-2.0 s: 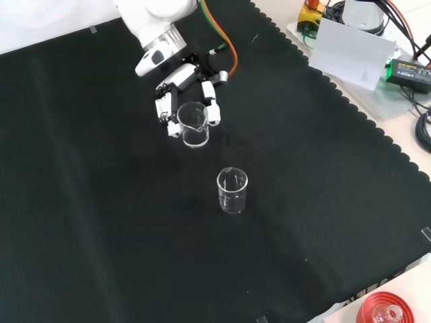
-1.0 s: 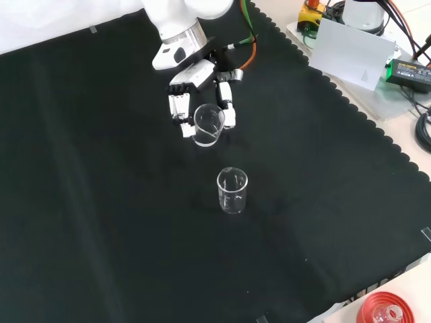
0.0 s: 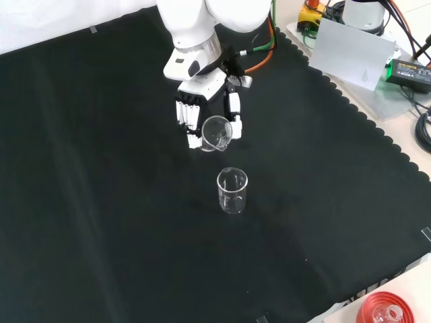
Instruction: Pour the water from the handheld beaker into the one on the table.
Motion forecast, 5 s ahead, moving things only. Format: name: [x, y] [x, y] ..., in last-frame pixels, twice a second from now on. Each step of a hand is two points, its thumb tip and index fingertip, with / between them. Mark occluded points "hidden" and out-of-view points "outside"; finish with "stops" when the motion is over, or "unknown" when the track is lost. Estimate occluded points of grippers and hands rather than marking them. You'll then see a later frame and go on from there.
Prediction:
clear glass beaker: [215, 134] [217, 138] [219, 143] [221, 147] [222, 148] [224, 149] stops
white five-fingered robot hand: [236, 136]/[195, 145] [237, 140]/[197, 150] [239, 145]/[199, 155] [240, 149]/[200, 159] [241, 150]/[200, 161] [241, 151]/[202, 163] [242, 153]/[204, 165] stops

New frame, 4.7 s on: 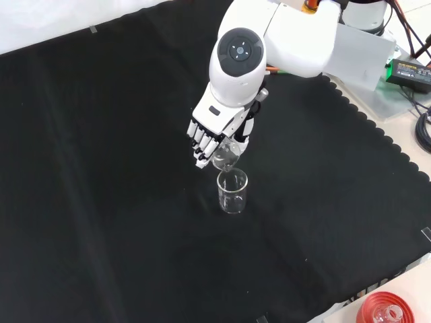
white five-fingered robot hand: [240, 151]/[201, 165] [241, 152]/[202, 167] [242, 153]/[203, 169] [242, 155]/[202, 171] [244, 156]/[205, 172] [244, 154]/[204, 170] [245, 154]/[206, 171] [244, 152]/[205, 169] stops

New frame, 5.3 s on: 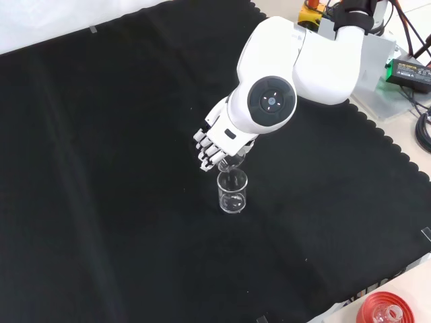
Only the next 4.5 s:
clear glass beaker: [229, 153] [230, 154] [231, 157] [231, 157] [231, 156] [231, 156] [230, 152] [228, 143] [228, 138] [228, 137]
white five-fingered robot hand: [244, 151]/[205, 168] [245, 152]/[205, 170] [246, 155]/[207, 173] [247, 155]/[208, 173] [246, 154]/[207, 172] [247, 155]/[207, 172] [247, 150]/[206, 167] [245, 142]/[204, 157] [245, 139]/[203, 152] [246, 139]/[204, 150]

